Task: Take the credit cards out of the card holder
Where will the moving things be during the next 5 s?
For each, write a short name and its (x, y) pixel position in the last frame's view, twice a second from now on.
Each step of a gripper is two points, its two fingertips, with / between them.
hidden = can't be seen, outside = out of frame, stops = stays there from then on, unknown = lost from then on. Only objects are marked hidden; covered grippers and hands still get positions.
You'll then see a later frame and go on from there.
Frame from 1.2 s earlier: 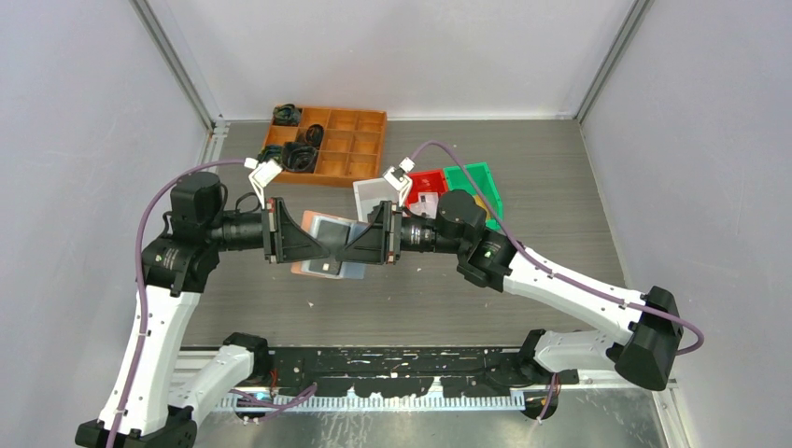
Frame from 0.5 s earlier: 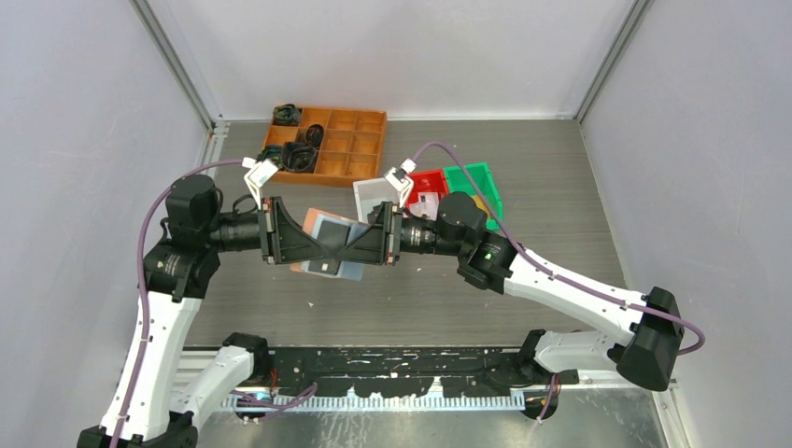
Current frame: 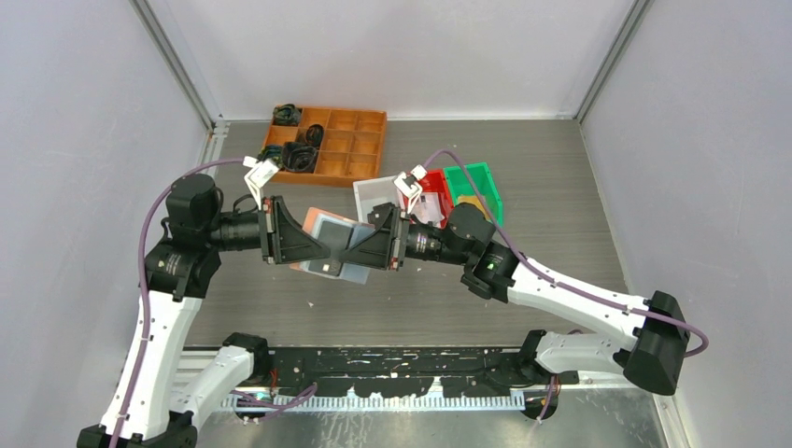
tan card holder with blue sleeves: (334, 246) (335, 248) (336, 248) (337, 248) (338, 248) (339, 248) (339, 249) (339, 248) (330, 254) (326, 267) (310, 275)
black credit card: (329, 249) (328, 250) (331, 251) (334, 253) (337, 254) (346, 259) (351, 262) (353, 262) (387, 240) (402, 218) (387, 211)
robot's left gripper: (330, 249)/(331, 251) (330, 251)/(330, 254) (332, 252)/(331, 254) (331, 251)/(330, 252) (330, 252)/(329, 254) (331, 252)/(330, 254) (330, 253)/(329, 254) (330, 250)/(329, 252) (322, 250)/(323, 253) (320, 269)/(322, 272) (299, 271)/(301, 275)
robot's right gripper: (340, 254)/(342, 253) (341, 257)/(341, 257) (348, 260)/(348, 260) (351, 261)/(350, 260) (346, 257)/(346, 256) (349, 259)/(349, 259) (358, 266)/(358, 265) (349, 264)/(349, 263) (403, 248)/(403, 248) (403, 223)/(404, 223) (384, 210)/(384, 210)

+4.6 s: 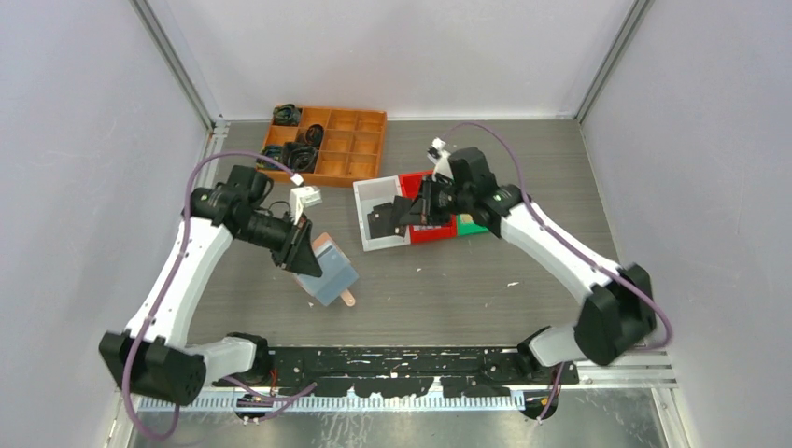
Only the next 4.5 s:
tan card holder with blue sleeves: (327, 270) (307, 276) (307, 281) (308, 278) stops
black credit card: (400, 215) (385, 210) (380, 217) stops
robot's left gripper: (320, 269)/(322, 272) (298, 269)/(300, 273) (293, 256)/(298, 266) (303, 278)/(306, 289) (303, 293)/(306, 309) (267, 224)/(292, 253) (262, 245)/(292, 251) (254, 226)/(286, 226) (266, 210)/(299, 212) (264, 215)/(297, 216)
robot's right gripper: (402, 222)/(402, 222) (384, 210)/(384, 211) (378, 219)/(380, 218) (374, 213)/(387, 210) (387, 197)/(421, 191) (498, 199)/(536, 210) (531, 214)/(564, 231) (519, 213)/(551, 227) stops

